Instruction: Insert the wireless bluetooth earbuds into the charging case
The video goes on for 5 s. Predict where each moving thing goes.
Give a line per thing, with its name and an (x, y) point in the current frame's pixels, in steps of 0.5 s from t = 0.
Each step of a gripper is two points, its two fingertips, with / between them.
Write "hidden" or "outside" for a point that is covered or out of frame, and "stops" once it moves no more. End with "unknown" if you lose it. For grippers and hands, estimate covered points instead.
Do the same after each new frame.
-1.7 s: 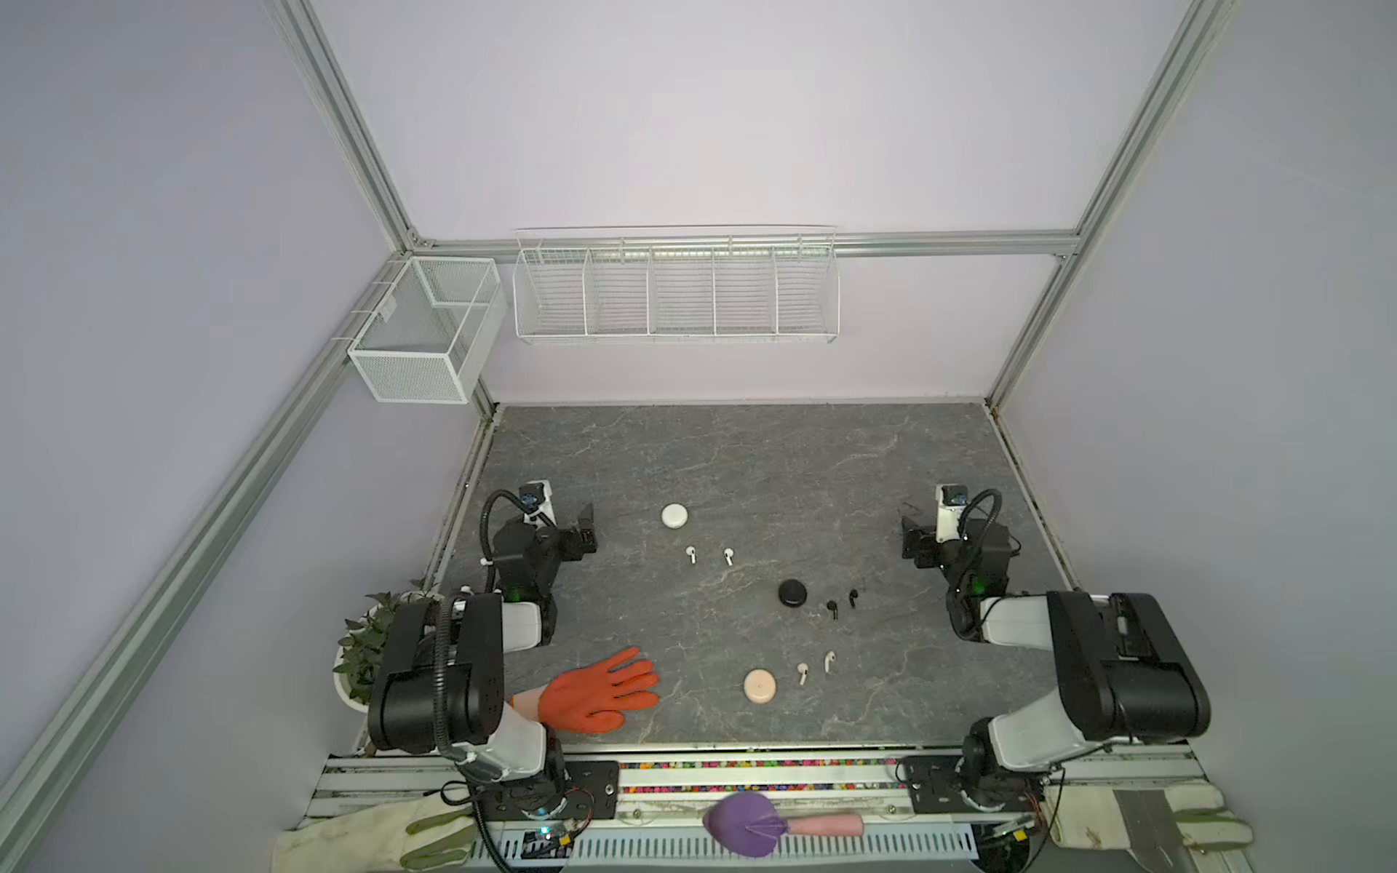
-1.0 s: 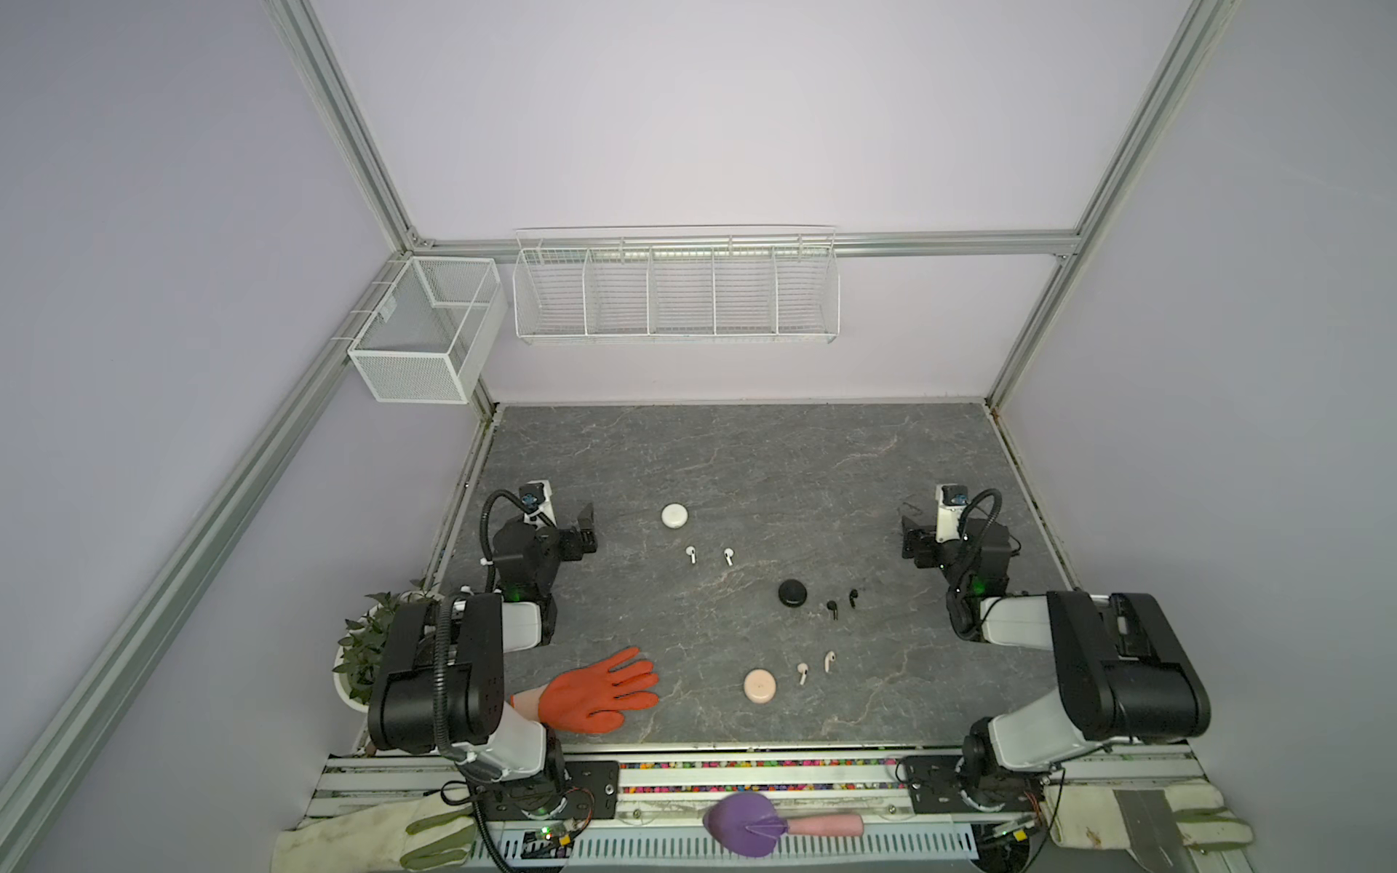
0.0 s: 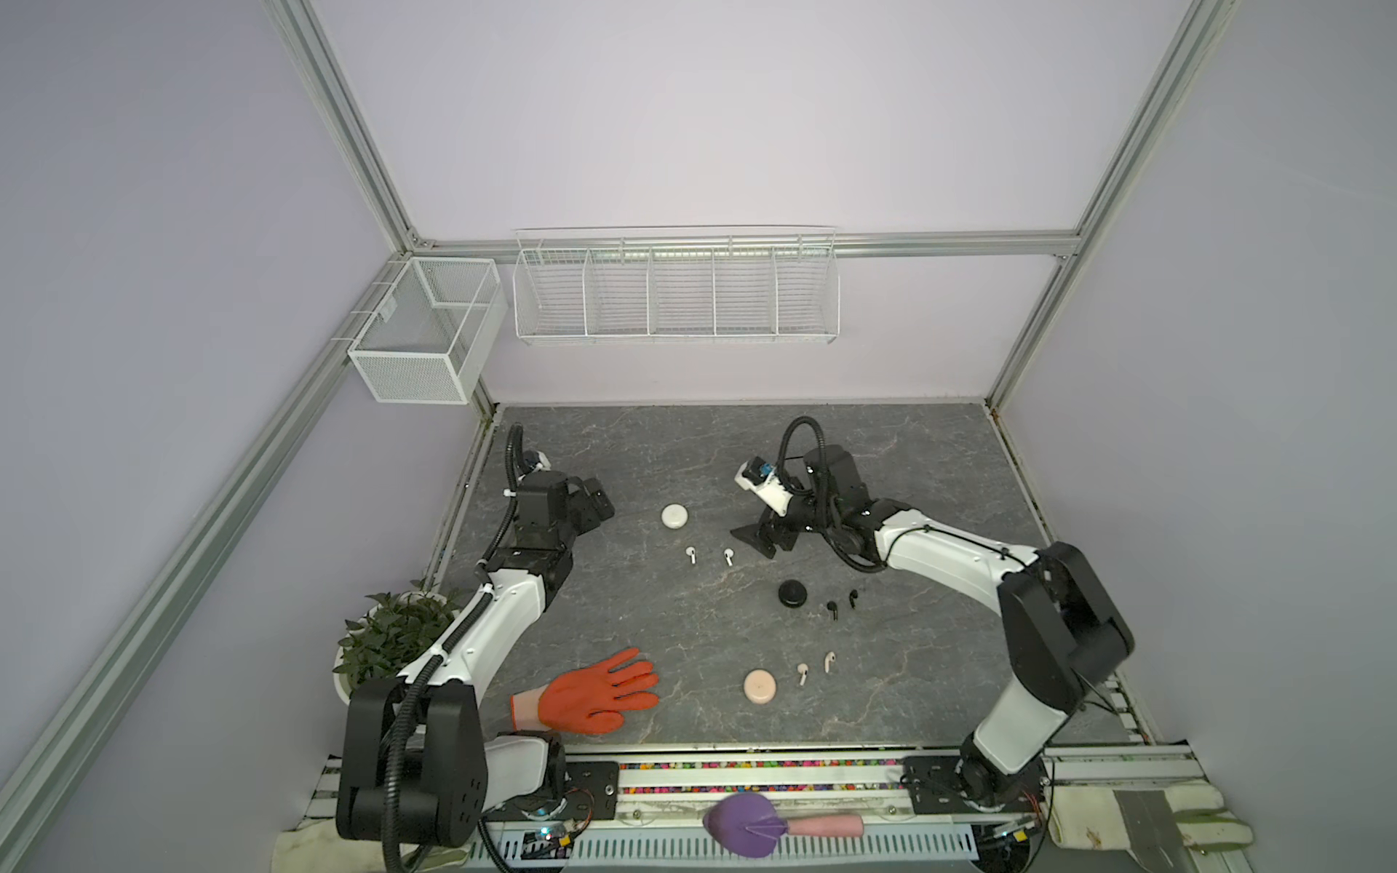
white charging case: (674, 515) (674, 515) (674, 516) (673, 518) (673, 519) (672, 521) (672, 520) (699, 581) (715, 626) stops
left gripper: (598, 482)/(613, 513) (614, 493)/(632, 521) (621, 499)/(640, 524) (622, 500)/(641, 524) (624, 502)/(642, 524) (621, 498)/(638, 522) (615, 515)/(632, 536) (616, 541)/(633, 563) (619, 559)/(636, 583) stops
right gripper: (731, 533)/(768, 557) (692, 529)/(722, 541) (674, 530)/(699, 532) (670, 532)/(692, 527) (667, 534)/(685, 523) (667, 535)/(681, 520) (668, 535)/(681, 518) (694, 596)/(707, 577) (710, 641)/(724, 621) stops

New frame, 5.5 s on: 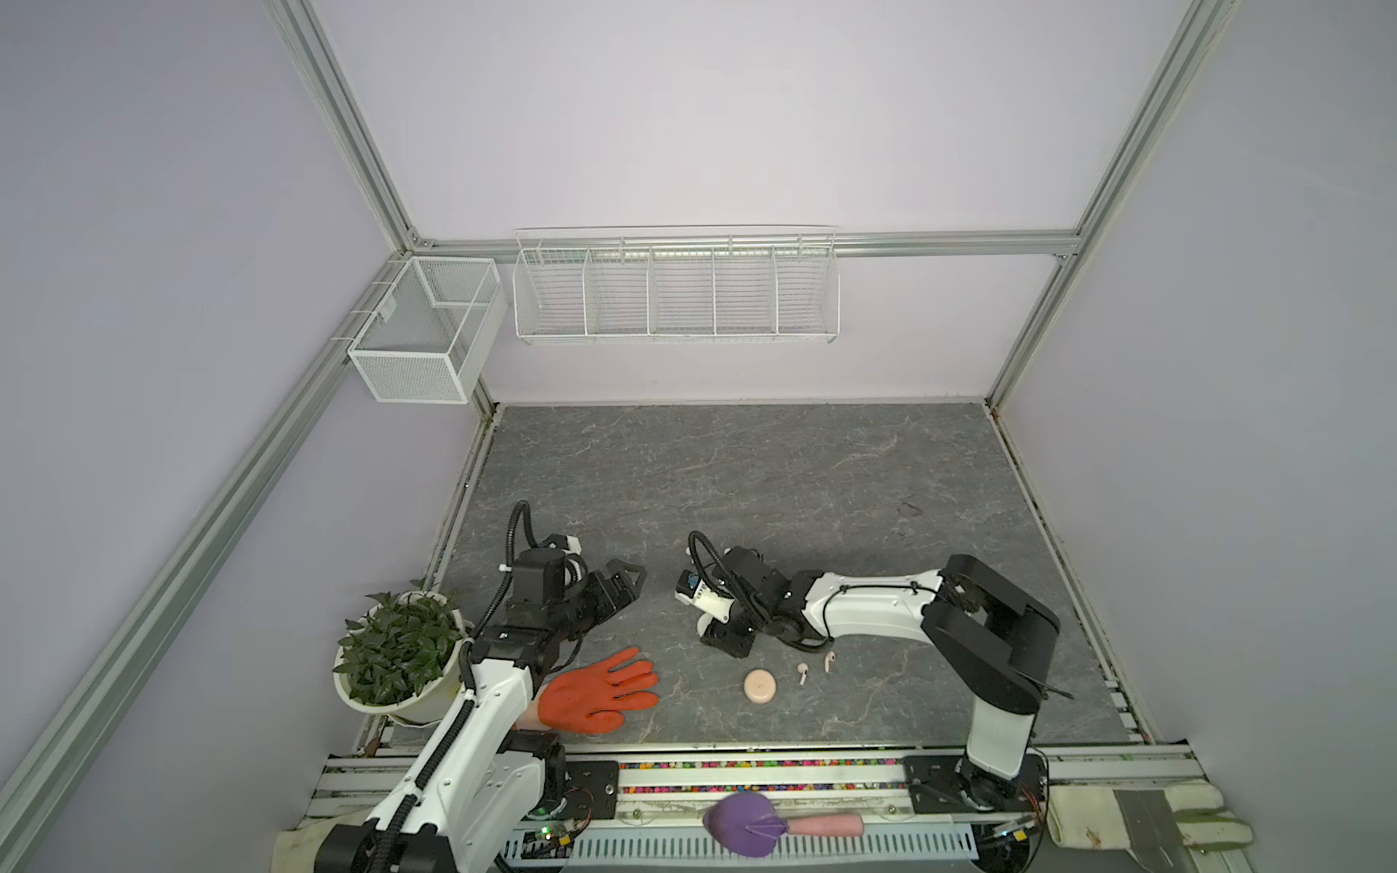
white charging case: (707, 626) (724, 584) (728, 569) (722, 566) (718, 564) (716, 565) (722, 574) (737, 583) (736, 585) (735, 584) (733, 568)
left gripper: (622, 565)/(640, 591) (670, 572)/(686, 587) (700, 574)/(710, 583) (706, 565)/(715, 577) (707, 561)/(716, 572) (708, 561)/(717, 570) (716, 574)/(726, 583) (731, 583)/(740, 594) (729, 585)/(738, 596) (726, 579)/(737, 597) (722, 563)/(737, 593)
right gripper: (701, 639)/(716, 620) (718, 599)/(730, 579) (721, 584)/(732, 563) (715, 583)/(728, 560) (713, 587)/(725, 553) (720, 590)/(730, 547) (753, 585)/(757, 550) (749, 595)/(748, 571) (742, 591)/(744, 574) (739, 590)/(744, 573) (739, 572)/(743, 557)

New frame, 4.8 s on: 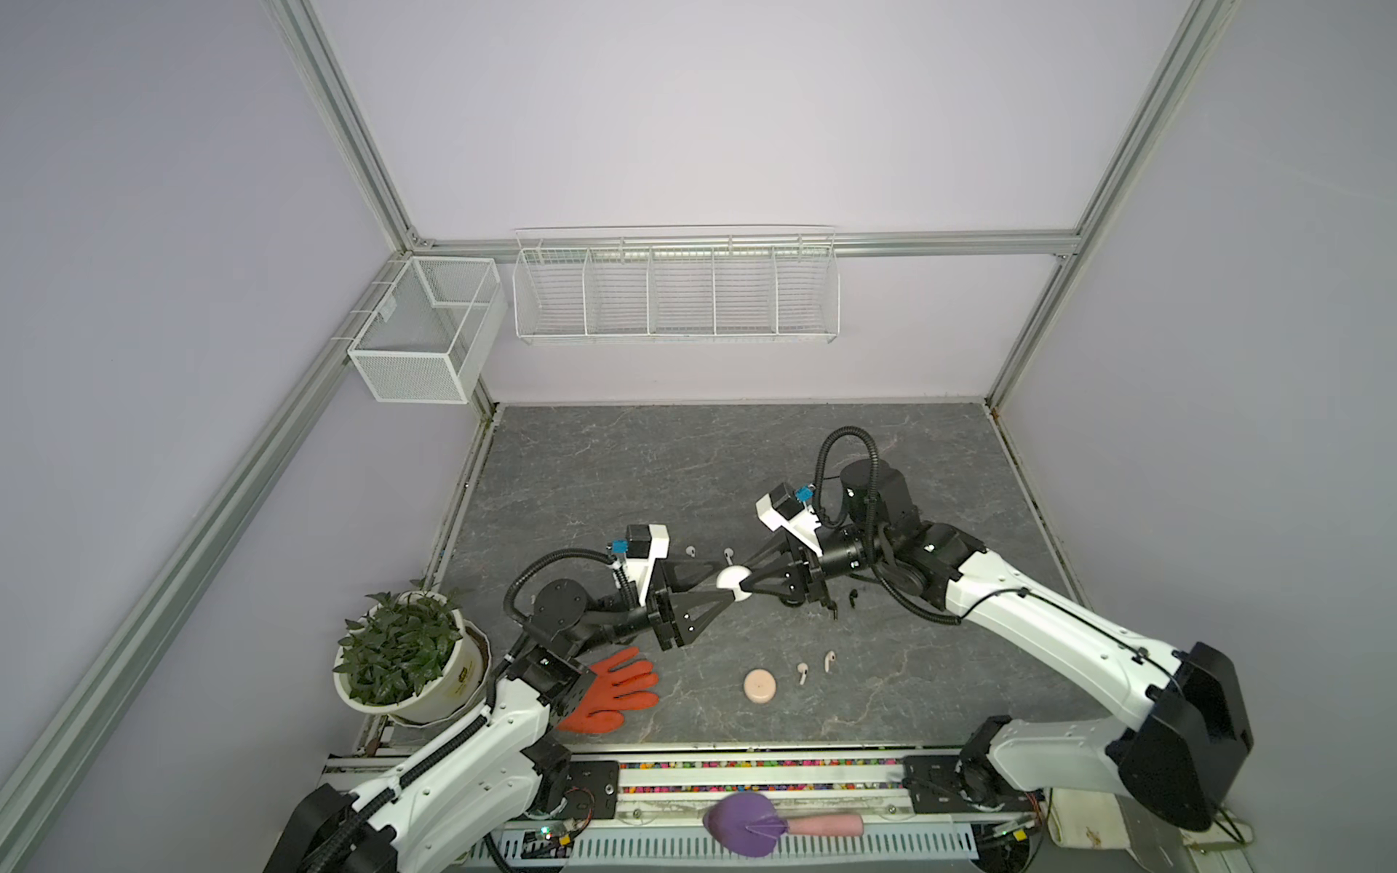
white charging case: (733, 583) (733, 546) (736, 548) (735, 551) (734, 552) (735, 557) stops
left gripper: (720, 565)/(736, 596) (725, 559)/(740, 589) (725, 552)/(740, 583) stops
right gripper: (738, 587)/(742, 572) (740, 550)/(744, 535) (740, 552)/(747, 537) (740, 555)/(746, 541) (740, 558)/(745, 543) (749, 567)/(753, 534) (760, 577)/(764, 522) (762, 584)/(772, 525) (748, 580)/(757, 533) (739, 573)/(746, 535) (738, 570)/(744, 535)

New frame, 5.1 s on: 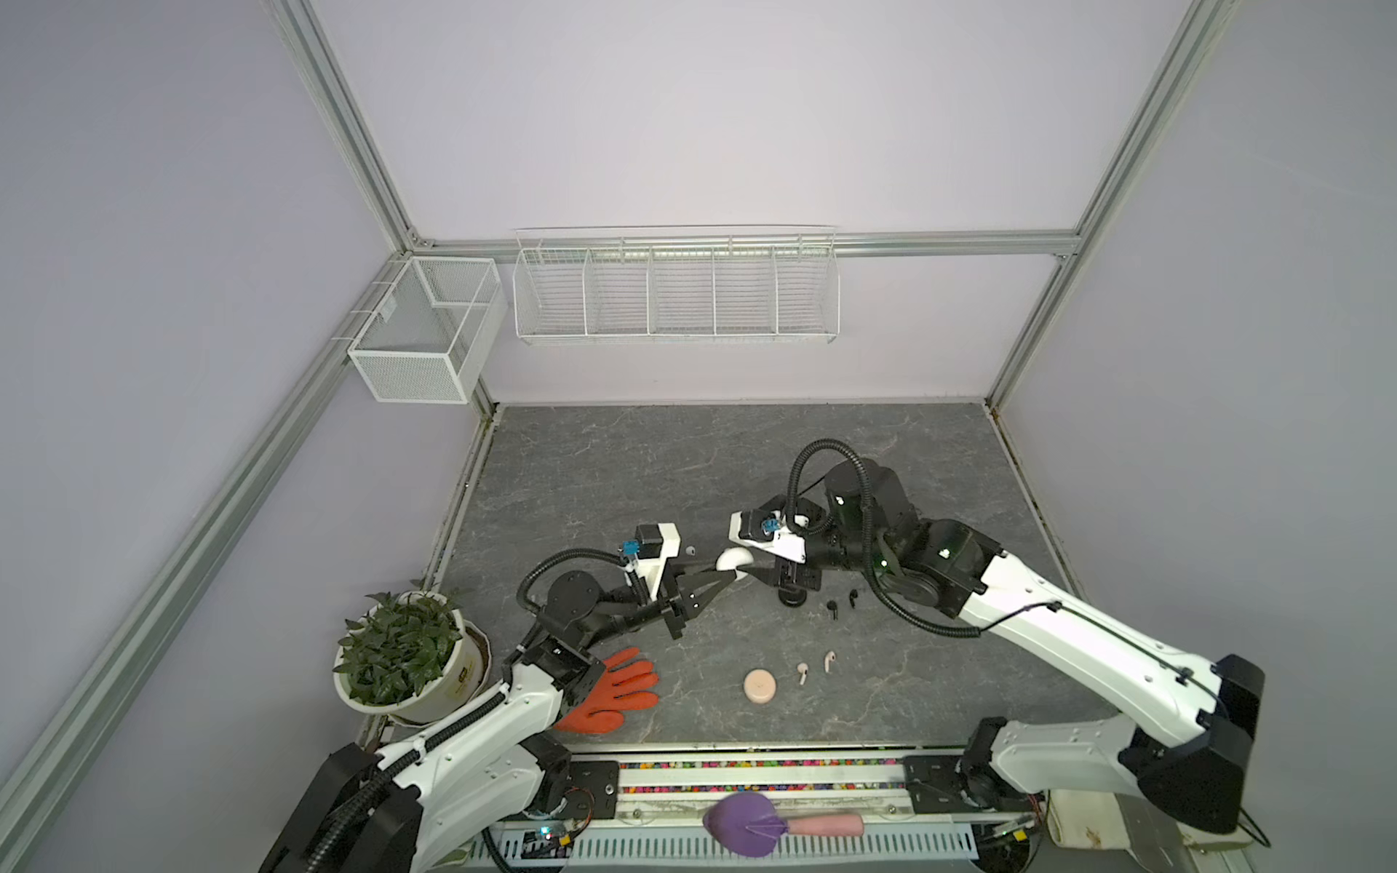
white charging case: (736, 563) (736, 563) (736, 565) (734, 566) (719, 555) (693, 544) (676, 546) (669, 547) stops
left gripper: (727, 567)/(738, 574) (727, 567)/(738, 574) (727, 570)/(738, 578) (725, 572)/(736, 581) (711, 559)/(722, 570) (687, 548)/(700, 559) (667, 551)/(682, 559) (661, 553)/(677, 560) stops
right gripper: (738, 570)/(744, 535) (738, 566)/(744, 535) (738, 562)/(743, 531) (738, 553)/(744, 526) (742, 532)/(752, 528) (735, 541)/(742, 541) (701, 547)/(710, 546) (687, 560)/(698, 557) stops

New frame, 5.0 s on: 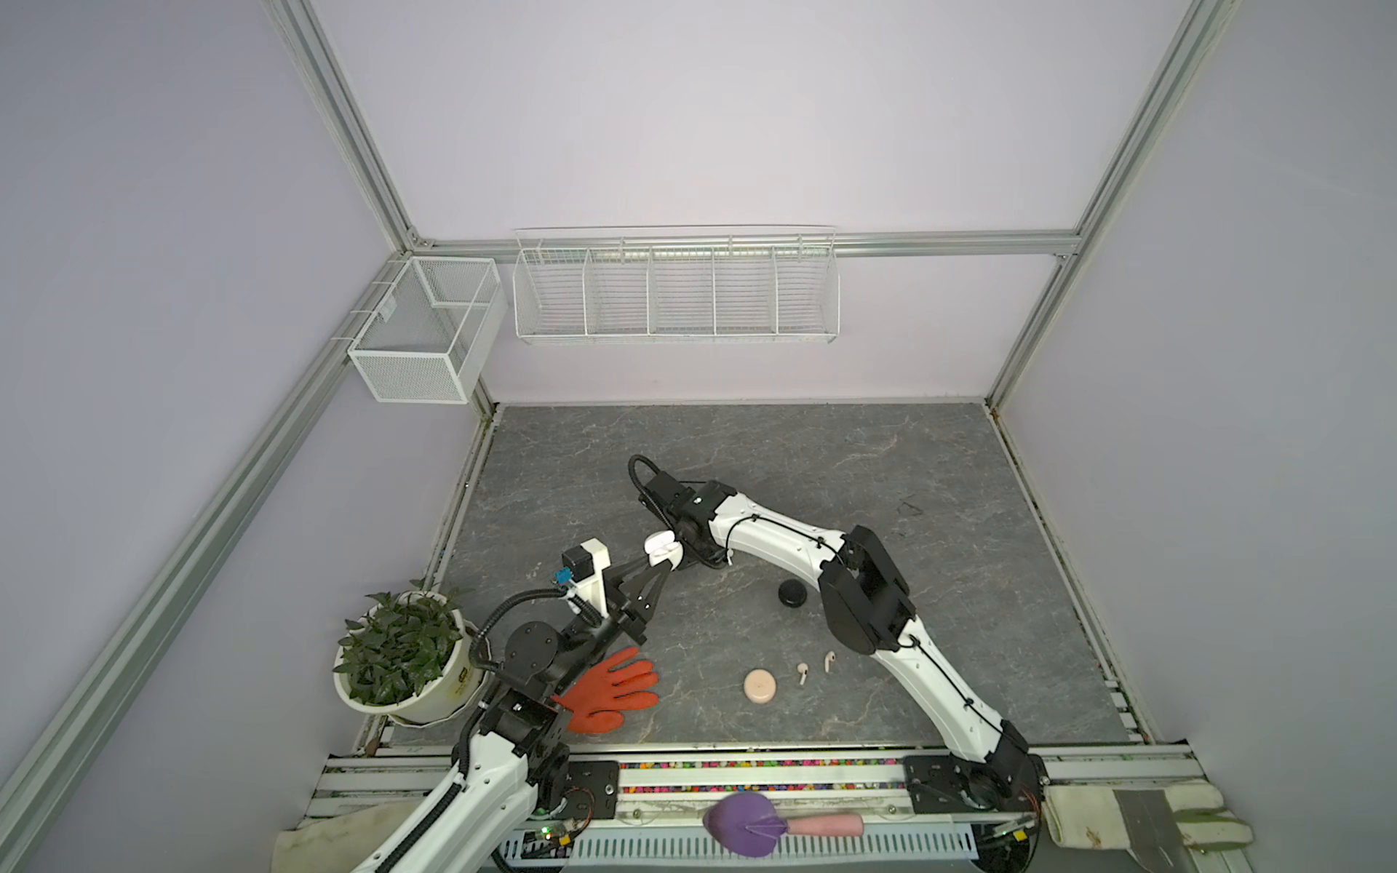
white charging case: (664, 550) (675, 555) (685, 560) (688, 561) (688, 561) (688, 561) (688, 561) (689, 559) (697, 548) (705, 532) (707, 530)
left gripper: (655, 557)/(670, 563) (666, 560)/(679, 569) (678, 566)/(691, 575) (679, 567)/(692, 576) (679, 567)/(692, 576) (679, 567)/(692, 576) (679, 567)/(692, 576) (680, 566)/(693, 574) (688, 552)/(702, 561) (694, 539)/(710, 548) (696, 538)/(712, 548)
right gripper: (688, 559)/(694, 557) (717, 553)/(723, 551) (755, 562)/(764, 561) (757, 567)/(773, 566) (755, 565)/(777, 563) (755, 563)/(777, 563) (757, 563)/(775, 563) (760, 558)/(775, 558) (764, 520)/(770, 521) (745, 498)/(749, 502) (709, 512)/(714, 516)

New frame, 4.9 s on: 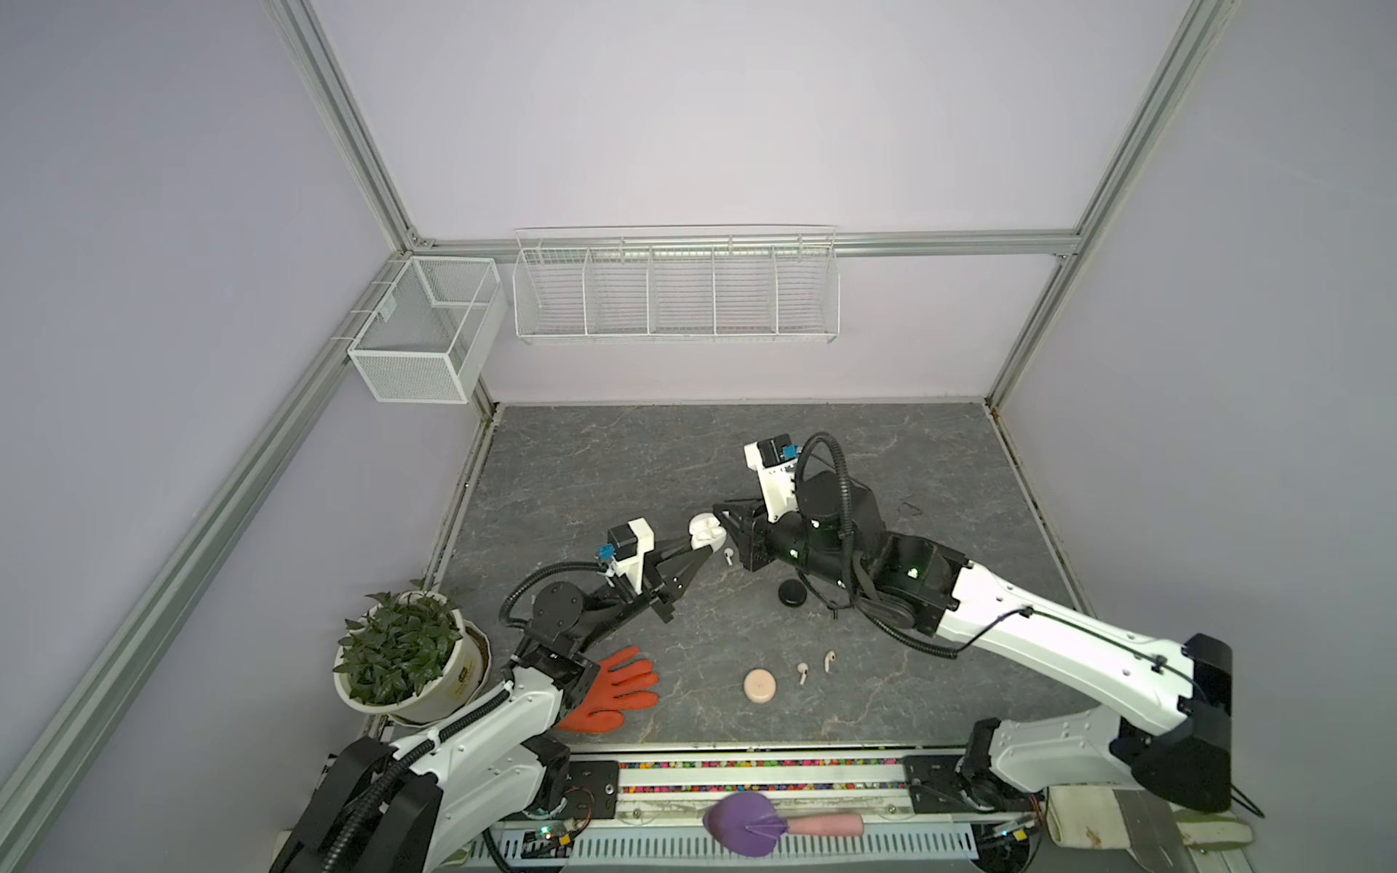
right gripper: (714, 511)/(718, 515) (696, 515)/(701, 519) (692, 517)/(697, 521) (692, 521)/(696, 525) (690, 524)/(696, 524) (682, 530)/(690, 524) (701, 510)/(716, 501) (727, 529)/(740, 537) (727, 544)/(740, 556) (721, 550)/(734, 561) (720, 553)/(731, 562)

